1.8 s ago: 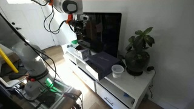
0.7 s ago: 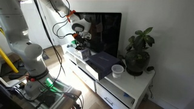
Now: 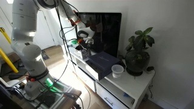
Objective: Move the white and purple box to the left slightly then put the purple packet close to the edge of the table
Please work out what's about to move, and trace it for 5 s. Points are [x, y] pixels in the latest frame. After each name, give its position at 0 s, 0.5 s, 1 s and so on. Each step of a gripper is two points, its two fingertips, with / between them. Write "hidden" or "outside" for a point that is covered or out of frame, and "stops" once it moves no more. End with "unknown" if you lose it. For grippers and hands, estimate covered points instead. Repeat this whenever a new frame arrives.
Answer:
white and purple box: [82, 52] [82, 52] [82, 52] [82, 52] [82, 52] [81, 52] [81, 52] [80, 51] [79, 51] stops
gripper: [84, 52]/[80, 47] [84, 51]/[80, 47] [85, 53]/[82, 49] [86, 53]/[83, 50] [84, 52]/[84, 51] [84, 51]/[84, 51] [82, 52]/[82, 51] [80, 51]/[80, 50] [79, 50]/[79, 50] stops

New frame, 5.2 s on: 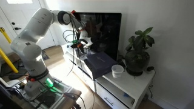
gripper: [79, 50]/[78, 49] [83, 51]/[80, 48] [86, 48]/[81, 46] [86, 47]/[80, 46] [88, 46]/[82, 46] [89, 46]/[84, 48] [89, 47]/[85, 49] [89, 47]/[87, 49] [89, 48]/[88, 48] [89, 48]/[89, 48] [88, 46]/[87, 46]

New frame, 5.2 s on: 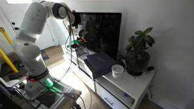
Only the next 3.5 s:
small purple packet: [87, 52] [85, 55] [84, 56] stops
gripper: [86, 46]/[86, 47] [84, 50]/[84, 50] [83, 51]/[83, 51] [83, 51]/[82, 51] [85, 49]/[81, 51] [85, 44]/[79, 45] [84, 40]/[78, 39] [85, 40]/[80, 38]

